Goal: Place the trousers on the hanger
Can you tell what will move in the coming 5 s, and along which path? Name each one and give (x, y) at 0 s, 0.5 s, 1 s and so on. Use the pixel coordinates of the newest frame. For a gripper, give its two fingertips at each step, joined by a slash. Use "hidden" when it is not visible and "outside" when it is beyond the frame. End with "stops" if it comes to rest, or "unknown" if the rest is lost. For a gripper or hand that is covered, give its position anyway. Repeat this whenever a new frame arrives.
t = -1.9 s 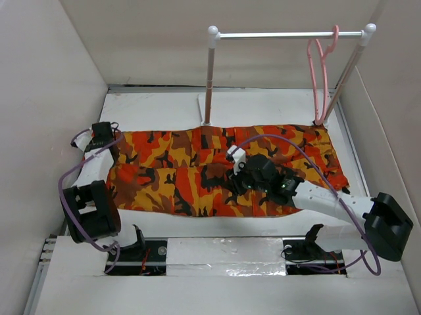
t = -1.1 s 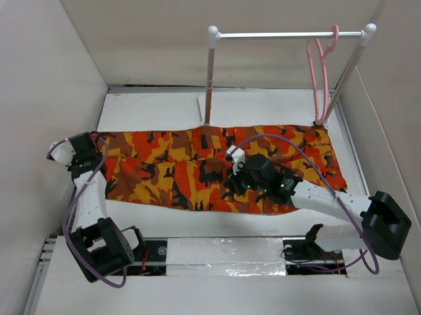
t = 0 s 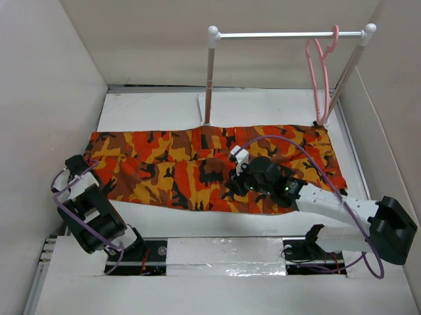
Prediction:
orange camouflage trousers: (219, 169) (223, 168) (225, 167) (226, 167) (226, 167) (228, 167) (238, 173) (235, 161) (234, 154) (231, 153) (229, 154)
robot's left gripper: (96, 198)/(97, 193) (93, 174)/(93, 172) (103, 155)/(104, 153) (125, 149)/(126, 147) (124, 148)/(125, 147) (122, 147)/(123, 146) (119, 148)/(121, 146) (113, 155)/(115, 153) (98, 148)/(100, 146) (104, 137)/(106, 135) (97, 133)/(107, 122)
robot's right gripper: (224, 185)/(225, 183) (235, 175)/(235, 175) (299, 166)/(299, 166) (337, 177)/(344, 185) (328, 184)/(331, 191) (345, 184)/(345, 184) (370, 182)/(370, 182) (363, 145)/(363, 145) (352, 132)/(352, 132) (342, 121)/(344, 122) (335, 122)/(345, 133)

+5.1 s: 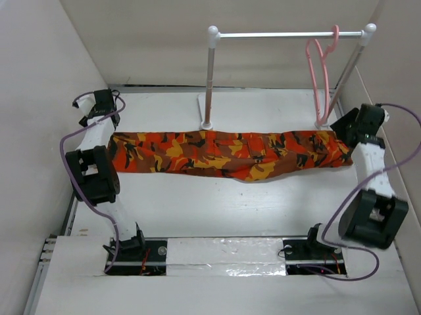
orange camouflage trousers: (229, 154) (226, 154) (225, 153) (225, 153) (224, 162) (221, 173) (221, 173) (221, 173) (208, 175) (189, 172) (214, 155)
robot's left gripper: (99, 135)/(108, 124) (150, 151)/(152, 149) (184, 174)/(193, 169) (196, 164)/(199, 162) (191, 181)/(193, 180) (184, 192)/(193, 188) (213, 194)/(217, 194) (214, 188)/(218, 188) (199, 178)/(202, 177) (196, 186)/(199, 185) (222, 190)/(225, 190)
robot's right gripper: (334, 126)/(341, 134) (317, 156)/(320, 159) (295, 166)/(301, 172) (294, 167)/(294, 168) (299, 173)/(299, 173) (290, 181)/(303, 190) (329, 173)/(336, 190) (337, 175)/(337, 175) (305, 155)/(305, 155) (242, 146)/(242, 146) (284, 110)/(284, 110)

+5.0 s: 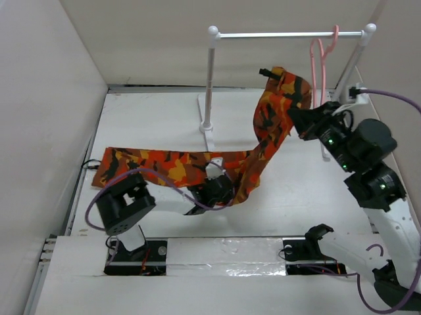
orange camouflage trousers: (216, 154) (255, 168) (234, 184) (212, 199) (208, 196) (205, 191) (202, 186) (201, 185) (201, 185) stops
robot's left gripper: (227, 190)/(230, 189) (254, 183)/(258, 183) (158, 144)/(162, 142) (150, 154)/(157, 150) (194, 181)/(201, 179) (195, 183)/(201, 180) (174, 163)/(179, 158) (190, 147)/(193, 145) (183, 193)/(188, 189) (185, 178)/(191, 174) (178, 166)/(180, 165)
robot's right gripper: (289, 107)/(289, 107) (293, 96)/(293, 96) (203, 127)/(203, 127) (172, 186)/(184, 178) (258, 187)/(272, 189) (268, 192)/(272, 192) (254, 161)/(255, 161) (266, 154)/(266, 154) (259, 184)/(259, 184) (253, 194)/(253, 194) (254, 178)/(254, 178)

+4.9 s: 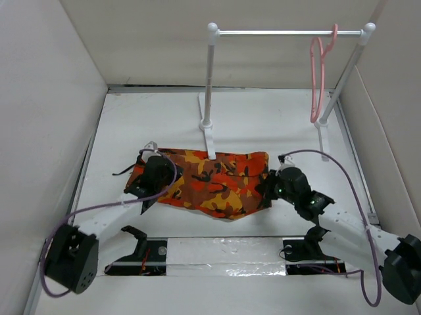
pink plastic hanger: (320, 72) (320, 72) (320, 72) (320, 72) (317, 75) (301, 95) (281, 121) (275, 137) (270, 141) (269, 144) (276, 171)
robot's left gripper: (179, 170)/(182, 168) (201, 155)/(203, 155) (239, 163)/(246, 164) (240, 173)/(246, 174) (240, 173)/(246, 174) (245, 158)/(256, 161) (257, 120)/(270, 123) (266, 121)/(281, 124) (271, 111)/(284, 114) (267, 114)/(269, 114) (268, 138)/(271, 138)
robot's right gripper: (254, 187)/(254, 187) (316, 91)/(329, 95) (314, 92)/(330, 98) (315, 100)/(320, 102) (318, 99)/(318, 99) (322, 107)/(322, 107) (290, 146)/(290, 146) (280, 160)/(280, 160) (276, 162)/(276, 162) (272, 165)/(281, 165) (274, 161)/(292, 161)

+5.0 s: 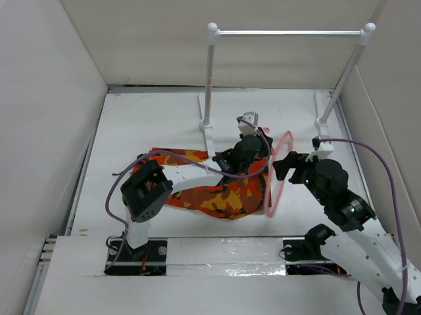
orange camouflage trousers: (201, 182) (201, 182) (201, 182) (201, 182) (201, 182) (213, 180) (225, 179) (233, 178) (229, 180) (233, 181) (236, 182)
pink plastic hanger: (276, 171) (274, 184) (269, 185) (267, 184) (262, 182) (248, 183) (234, 183) (225, 183) (225, 182) (231, 177) (236, 176)
robot's left gripper: (269, 138)/(271, 138) (261, 160)/(263, 159) (250, 160)/(252, 159) (247, 162)/(249, 161) (241, 162)/(243, 161) (219, 161)/(221, 160) (207, 163)/(209, 163) (210, 162)/(213, 161) (213, 155)/(216, 155) (230, 145)/(233, 145) (236, 145)/(240, 145)
robot's right gripper: (274, 161)/(292, 161) (276, 172)/(276, 172) (264, 184)/(273, 185) (261, 184)/(270, 186) (262, 184)/(262, 184) (277, 179)/(277, 179) (294, 167)/(294, 167) (292, 170)/(292, 170) (288, 169)/(293, 170) (280, 152)/(280, 152) (233, 185)/(240, 181)

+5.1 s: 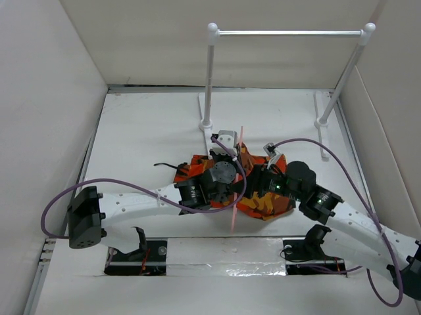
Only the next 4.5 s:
orange camouflage trousers: (237, 182) (236, 180) (237, 174) (245, 160) (261, 132) (275, 112) (280, 110) (289, 108) (283, 106) (286, 106)
pink plastic hanger: (237, 177) (239, 172) (244, 160) (256, 138) (276, 108) (293, 84) (298, 77) (305, 75) stops
robot's left gripper: (236, 145)/(240, 145) (236, 144)/(239, 144) (244, 118)/(258, 120) (215, 93)/(234, 94) (205, 114)/(221, 114) (207, 145)/(220, 145) (203, 161)/(215, 160) (206, 164)/(218, 164) (203, 163)/(216, 163) (185, 161)/(198, 159)
robot's right gripper: (229, 185)/(237, 183) (225, 183)/(227, 183) (232, 163)/(233, 164) (247, 145)/(248, 146) (264, 114)/(264, 116) (285, 79)/(284, 81) (294, 69)/(293, 71) (298, 71)/(298, 73) (312, 63)/(314, 75) (283, 131)/(292, 128)

